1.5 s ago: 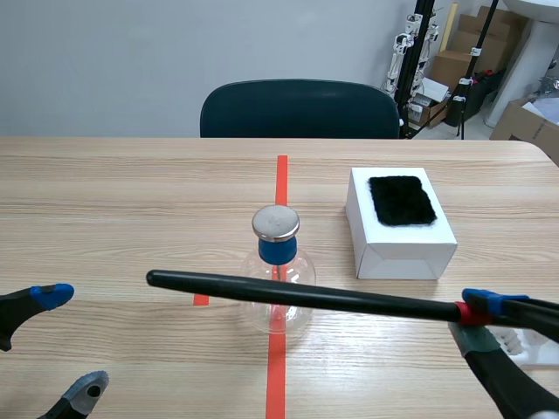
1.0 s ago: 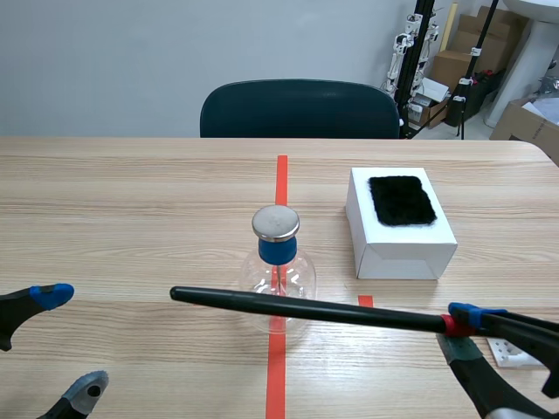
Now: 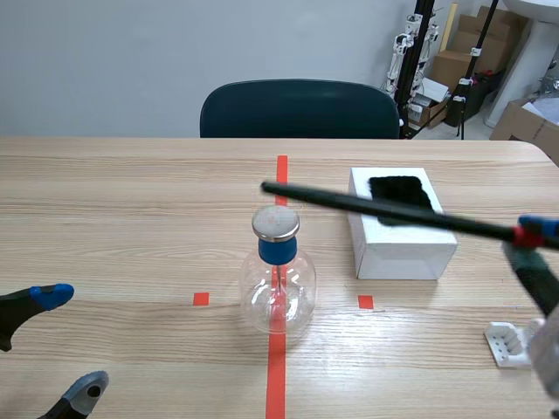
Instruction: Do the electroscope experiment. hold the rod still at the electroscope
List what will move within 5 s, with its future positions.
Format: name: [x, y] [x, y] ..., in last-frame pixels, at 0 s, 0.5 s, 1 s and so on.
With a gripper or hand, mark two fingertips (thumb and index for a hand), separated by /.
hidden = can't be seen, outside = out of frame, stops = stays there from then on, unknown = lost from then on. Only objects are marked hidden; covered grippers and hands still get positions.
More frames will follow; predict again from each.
black rod with red band: [414, 216] [401, 191] [388, 166] [377, 148] [378, 159] [378, 170] stops
human hand: outside outside outside [128, 51]/[136, 45] [253, 3]/[267, 5] [287, 142]/[335, 161] [251, 206]/[307, 233] [258, 206]/[304, 229] [260, 194]/[275, 214] [252, 178]/[234, 202] outside
robot's right gripper: [514, 243]/[524, 228] outside [527, 97]/[533, 83] [463, 124]/[464, 112] [464, 130]/[464, 118] [463, 138]/[462, 126] stops

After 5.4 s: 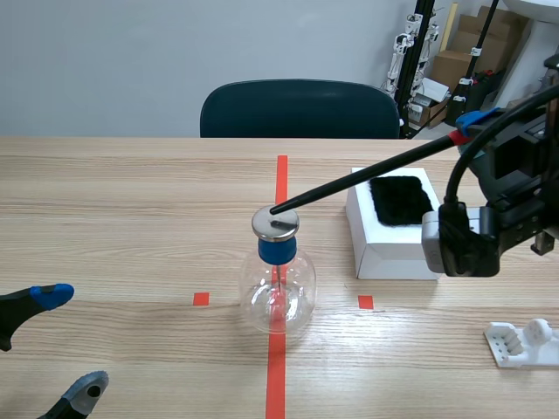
black rod with red band: [378, 170] [377, 164] [425, 88] hidden hidden [517, 189] [486, 223] stops
robot's right gripper: [463, 138]/[462, 126] [464, 134]/[464, 122] [516, 89]/[523, 72] outside outside outside outside stops

